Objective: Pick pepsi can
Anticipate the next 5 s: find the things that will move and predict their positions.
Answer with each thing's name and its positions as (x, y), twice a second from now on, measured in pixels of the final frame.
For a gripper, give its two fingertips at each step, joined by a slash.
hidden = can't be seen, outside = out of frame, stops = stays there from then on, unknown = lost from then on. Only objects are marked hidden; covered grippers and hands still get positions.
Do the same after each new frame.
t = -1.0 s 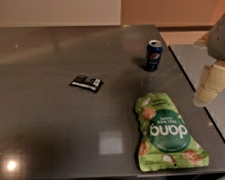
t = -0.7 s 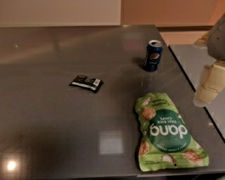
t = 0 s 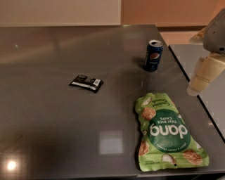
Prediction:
blue Pepsi can: (153, 56) (153, 56) (153, 56) (153, 56) (153, 56) (153, 56) (153, 56) (152, 55) (153, 51) (151, 46) (151, 41)
robot gripper with beige fingers: (192, 93)/(191, 41) (184, 83)/(186, 38) (175, 73)/(181, 35) (165, 65)/(176, 33) (158, 64)/(169, 36) (153, 63)/(164, 39) (149, 62)/(157, 41) (148, 57)/(155, 42) (148, 53)/(154, 39) (147, 47)/(152, 32) (147, 42)/(152, 26)

